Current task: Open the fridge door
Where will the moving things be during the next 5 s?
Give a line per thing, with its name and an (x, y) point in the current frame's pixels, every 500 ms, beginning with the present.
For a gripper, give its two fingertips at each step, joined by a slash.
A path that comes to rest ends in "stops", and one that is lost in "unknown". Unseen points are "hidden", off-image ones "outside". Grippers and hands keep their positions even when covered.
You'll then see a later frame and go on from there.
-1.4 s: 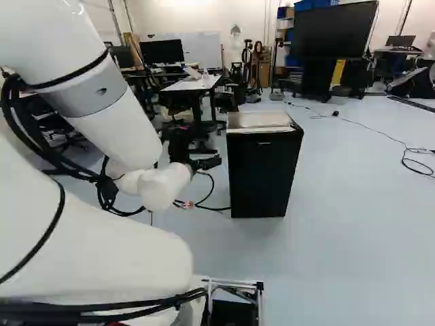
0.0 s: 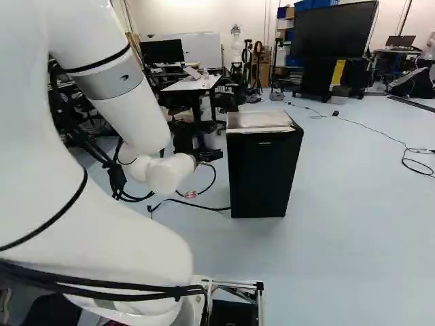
robot's right gripper: (189, 151)/(218, 151) (191, 147)/(218, 147) (192, 149)/(219, 149) (195, 154)/(220, 155) (198, 156)/(222, 159) (203, 158)/(225, 162) (207, 155)/(228, 161) (207, 150)/(228, 157) (205, 146)/(225, 154) (205, 142)/(224, 150) (212, 143)/(229, 152)

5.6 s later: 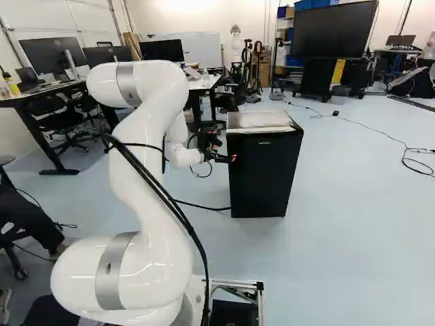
robot's right gripper: (221, 146)/(236, 157) (223, 148)/(238, 160) (224, 148)/(238, 160) (226, 150)/(239, 163) (225, 153)/(239, 166) (221, 151)/(235, 164) (221, 149)/(234, 161) (224, 148)/(237, 161) (227, 149)/(240, 162) (231, 150)/(244, 164) (237, 159)/(248, 175)

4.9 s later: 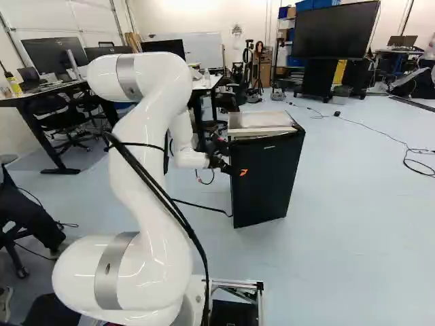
black mini fridge door: (264, 178) (268, 183) (272, 188) (277, 192) (279, 194) (278, 193) (278, 193) (278, 193) (280, 195) (285, 197) (294, 199)
black strap: (192, 205) (196, 210) (200, 216) (205, 227) (207, 233) (207, 233) (207, 233) (207, 233) (211, 235) (216, 239) (222, 243)
robot's right gripper: (236, 157)/(247, 172) (243, 169)/(251, 187) (249, 184)/(253, 206) (253, 193)/(254, 218) (258, 187)/(261, 212) (263, 180)/(266, 204) (264, 172)/(269, 197) (264, 172)/(269, 196) (276, 171)/(278, 196) (291, 171)/(291, 198) (306, 172)/(304, 200)

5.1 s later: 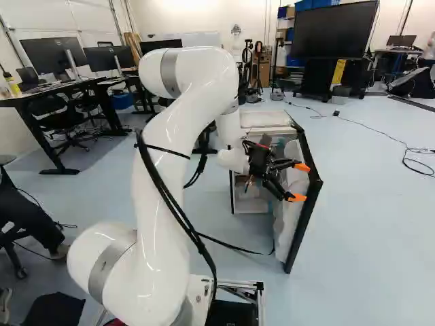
black mini fridge door: (296, 199) (304, 200) (312, 199) stops
black strap: (223, 244) (228, 246) (232, 247) stops
robot's right gripper: (309, 172)/(306, 200) (323, 174)/(318, 203) (337, 177)/(329, 205) (339, 176)/(331, 205) (325, 169)/(326, 198) (308, 163)/(317, 189) (290, 158)/(304, 180) (280, 156)/(296, 176) (276, 154)/(293, 173) (266, 149)/(285, 166) (248, 144)/(271, 158)

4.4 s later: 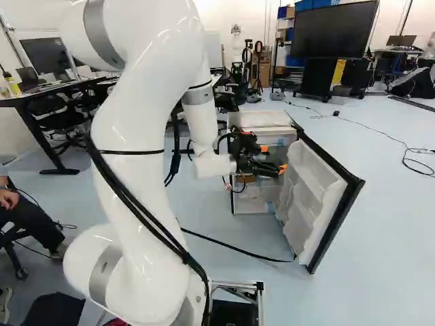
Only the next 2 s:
robot's right gripper: (268, 150)/(287, 168) (252, 145)/(274, 159) (229, 142)/(254, 153) (208, 146)/(236, 152) (194, 151)/(224, 154)

